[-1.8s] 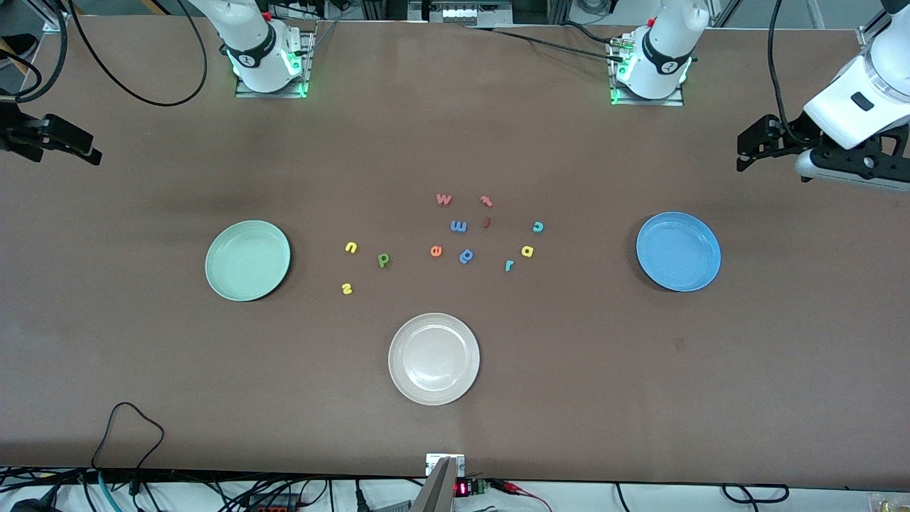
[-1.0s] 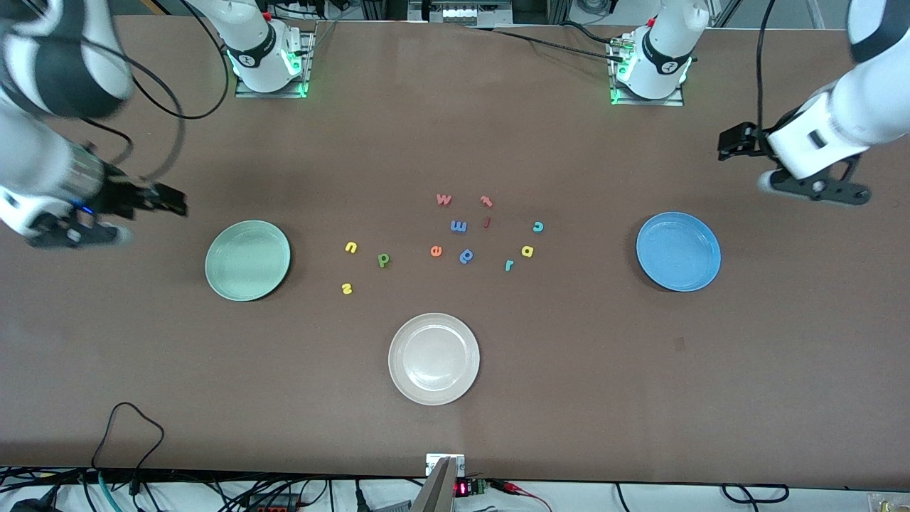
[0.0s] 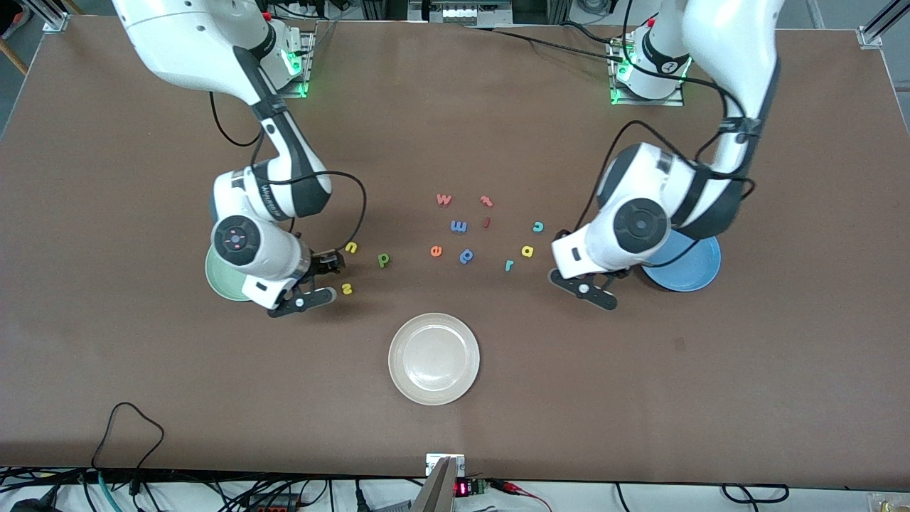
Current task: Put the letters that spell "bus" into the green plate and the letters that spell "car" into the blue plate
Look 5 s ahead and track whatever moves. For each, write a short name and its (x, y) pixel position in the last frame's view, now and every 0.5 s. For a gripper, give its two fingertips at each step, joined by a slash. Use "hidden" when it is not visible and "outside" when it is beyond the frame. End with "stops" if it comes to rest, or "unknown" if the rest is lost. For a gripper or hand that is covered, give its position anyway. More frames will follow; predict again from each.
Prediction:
yellow letter s: (347, 289) (347, 289) (347, 289) (347, 289) (343, 292) (268, 283) hidden (269, 265) stops
yellow letter a: (528, 252) hidden hidden hidden hidden hidden hidden (655, 238) stops
robot's left gripper: (565, 250)/(602, 268) (512, 239)/(544, 252) (515, 245)/(539, 255) (524, 249)/(534, 253) (619, 246)/(631, 249) (646, 239)/(658, 242) (635, 233)/(665, 240) (573, 214)/(611, 222) (532, 214)/(559, 225) (528, 222)/(548, 231) (541, 225)/(549, 228)
robot's right gripper: (303, 279)/(335, 270) (332, 285)/(353, 279) (336, 288)/(354, 283) (340, 288)/(354, 284) (340, 289)/(349, 286) (257, 279)/(266, 277) (259, 263)/(267, 261) (256, 263)/(287, 259) (321, 241)/(354, 239) (330, 243)/(355, 245) (334, 244)/(356, 248)

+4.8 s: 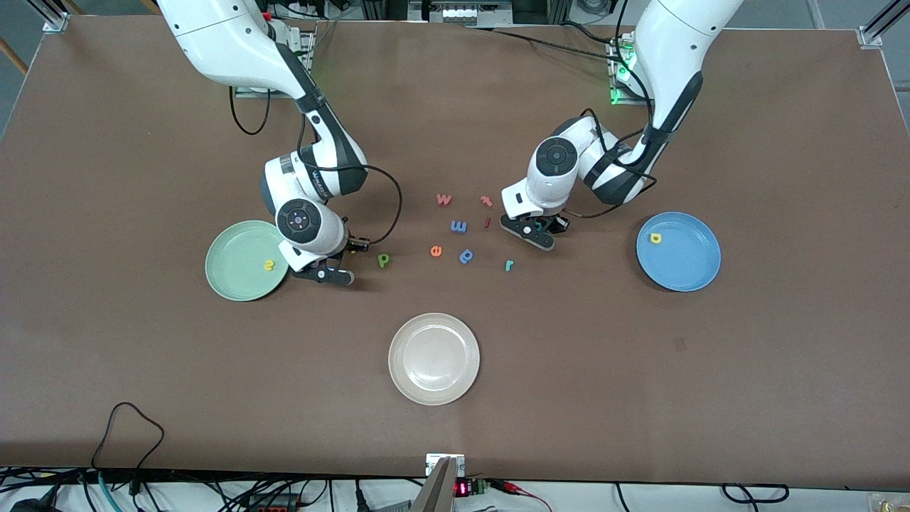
robot's left gripper: (531, 224)/(543, 230) (579, 232)/(588, 236) (668, 247)/(678, 251) (633, 241)/(663, 254) (580, 261)/(618, 275) (533, 260)/(562, 268) (504, 261)/(529, 266) (506, 264)/(524, 269) (514, 269)/(521, 271) (581, 282)/(589, 283) (659, 253)/(668, 254)
robot's right gripper: (333, 244)/(356, 248) (337, 244)/(359, 248) (340, 244)/(358, 248) (345, 245)/(357, 247) (347, 246)/(356, 247) (279, 249)/(290, 249) (231, 259)/(241, 258) (234, 269)/(269, 265) (329, 255)/(357, 251) (355, 255)/(381, 253) (366, 256)/(389, 254)

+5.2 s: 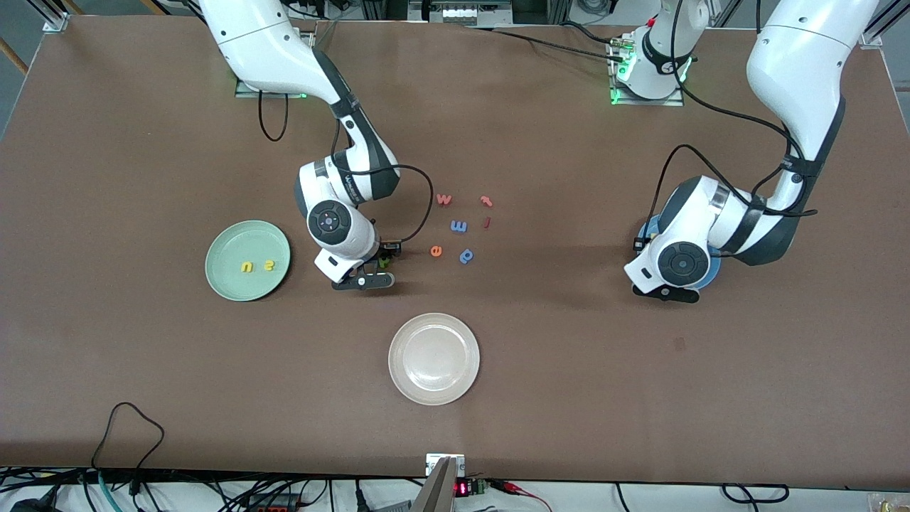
green letter b: (382, 260) (382, 260) (339, 259) (296, 257) (260, 256) stops
robot's left gripper: (658, 243)/(671, 244) (642, 230)/(684, 237) (671, 195)/(725, 199) (729, 186)/(787, 193) (738, 185)/(795, 191) (734, 184)/(791, 190) stops
robot's right gripper: (366, 257)/(389, 255) (371, 257)/(391, 255) (375, 258)/(386, 257) (328, 262)/(340, 262) (249, 255)/(261, 254) (251, 248)/(263, 247) (237, 250)/(272, 252) (182, 242)/(227, 248) (100, 224)/(148, 233) (4, 197)/(57, 203) (23, 198)/(77, 204)

